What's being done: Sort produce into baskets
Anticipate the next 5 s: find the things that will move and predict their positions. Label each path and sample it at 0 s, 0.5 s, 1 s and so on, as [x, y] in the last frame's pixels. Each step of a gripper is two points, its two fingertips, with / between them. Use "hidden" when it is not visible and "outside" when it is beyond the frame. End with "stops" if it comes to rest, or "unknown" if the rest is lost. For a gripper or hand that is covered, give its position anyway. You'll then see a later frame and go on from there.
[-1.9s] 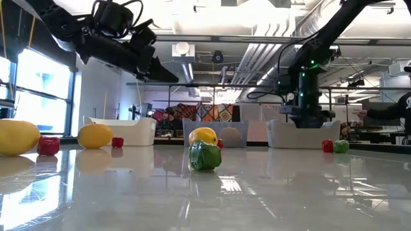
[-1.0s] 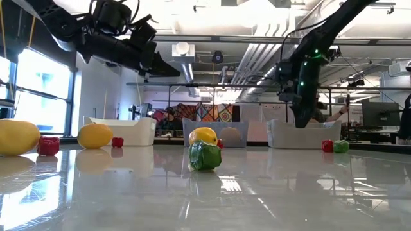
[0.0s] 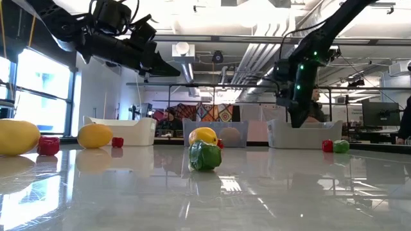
white plastic basket: [304, 134] [304, 134] [304, 134] [298, 134] [292, 135] [295, 132] [298, 133] stops
robot's left gripper: [180, 74]/[180, 74] [180, 74]/[180, 74] [180, 74]/[180, 74] [180, 74]/[180, 74] [180, 74]/[180, 74] [180, 74]/[180, 74] [180, 74]/[180, 74] [180, 74]/[180, 74] [180, 75]/[180, 75] [185, 56]/[185, 56] [184, 57]/[184, 57]
robot's right gripper: [295, 131]/[295, 131] [293, 123]/[295, 120] [286, 122]/[287, 120] [288, 128]/[289, 126] [289, 127]/[289, 127] [287, 120]/[287, 120] [287, 122]/[287, 122] [284, 119]/[284, 116] [276, 110]/[276, 110] [293, 125]/[293, 125] [308, 132]/[308, 132]

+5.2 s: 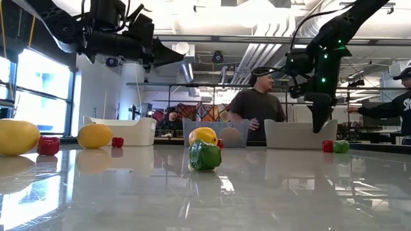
robot's left gripper: [184, 58]/[184, 58] [185, 54]/[185, 54] [180, 60]/[180, 60] [180, 62]/[180, 62] [180, 64]/[180, 64] [177, 78]/[177, 78] [175, 82]/[175, 82] stops
robot's right gripper: [317, 134]/[317, 134] [318, 132]/[318, 132] [313, 131]/[313, 131] [306, 129]/[306, 129] [311, 128]/[311, 128] [283, 111]/[283, 111] [237, 115]/[238, 116] [227, 137]/[228, 133] [224, 138]/[225, 135] [222, 136]/[228, 134] [223, 137]/[229, 136]

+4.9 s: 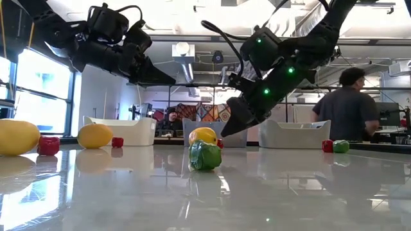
small red pepper: [217, 144] [217, 144] [217, 144] [216, 144] [214, 144] [210, 127] [201, 106] [192, 115] [183, 138] [179, 144] [179, 144]
robot's left gripper: [175, 83]/[175, 83] [175, 85]/[175, 85] [174, 86]/[174, 86] [173, 88]/[173, 88] [171, 91]/[171, 91] [173, 89]/[172, 90] [174, 90]/[173, 91] [185, 91]/[187, 89] [186, 105]/[188, 105] [172, 122]/[174, 123] [179, 137]/[180, 140]
robot's right gripper: [223, 136]/[229, 134] [220, 148]/[225, 146] [217, 143]/[222, 142] [217, 142]/[221, 142] [218, 141]/[218, 141] [216, 118]/[216, 118] [199, 88]/[199, 88] [195, 76]/[195, 76] [197, 85]/[197, 85] [200, 93]/[200, 93] [202, 97]/[202, 97]

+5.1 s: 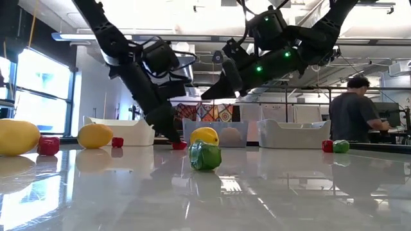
small red pepper: [179, 144] [180, 144] [164, 128] [148, 112] [138, 102] hidden hidden hidden hidden hidden hidden
robot's left gripper: [177, 140]/[179, 144] [177, 143]/[177, 146] [177, 134]/[178, 136] [148, 93]/[150, 94] [135, 115]/[138, 116] [134, 127]/[138, 130] [138, 110]/[145, 114] [144, 91]/[149, 91] [147, 85]/[145, 83] [151, 76]/[149, 71] [145, 93]/[145, 90]
robot's right gripper: [202, 98]/[202, 98] [202, 99]/[202, 99] [202, 99]/[202, 99] [203, 101]/[203, 101] [204, 104]/[204, 104] [205, 105]/[205, 105] [204, 103]/[204, 103] [202, 98]/[202, 98] [204, 97]/[204, 97] [207, 100]/[207, 100] [208, 104]/[208, 104]

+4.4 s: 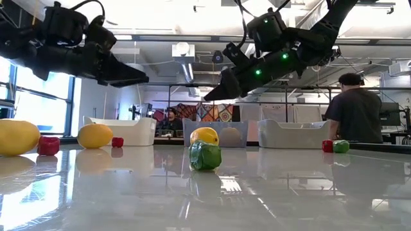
yellow lemon: [204, 139] [204, 139] [204, 139] [204, 139] [204, 139] [205, 138] [208, 123] [212, 110] [220, 122] [226, 131] [226, 135]
robot's left gripper: [149, 79]/[146, 75] [146, 94]/[147, 91] [155, 80]/[155, 76] [150, 80]/[150, 76] [150, 79]/[150, 77] [150, 80]/[149, 79] [148, 88]/[147, 87] stops
robot's right gripper: [205, 99]/[205, 99] [207, 102]/[207, 102] [205, 110]/[211, 111] [201, 106]/[214, 110] [193, 123]/[208, 123] [195, 138]/[202, 138] [205, 111]/[206, 107] [208, 106]/[207, 102] [214, 121]/[215, 121] [220, 132]/[222, 129] [216, 121]/[218, 115]

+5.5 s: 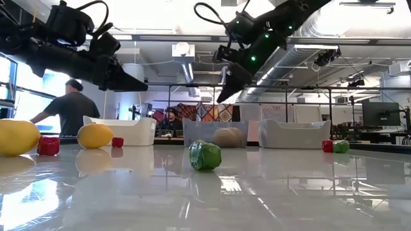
small green pepper: hidden hidden hidden hidden hidden hidden [381, 137] [322, 117] [284, 113] hidden hidden
robot's left gripper: [147, 89]/[148, 88] [148, 87]/[148, 87] [147, 90]/[147, 90] [146, 93]/[146, 93] [144, 98]/[144, 97] [145, 95]/[145, 94] [144, 98]/[144, 98] [144, 99]/[143, 99] [146, 92]/[147, 91] [146, 93]/[146, 93] [147, 90]/[147, 90]
robot's right gripper: [218, 103]/[218, 103] [221, 113]/[221, 114] [245, 102]/[245, 111] outside/[405, 119] outside outside [394, 145]/[389, 144] [320, 123]/[320, 122] [281, 118]/[283, 118] [290, 140]/[295, 140] [284, 127]/[294, 126]

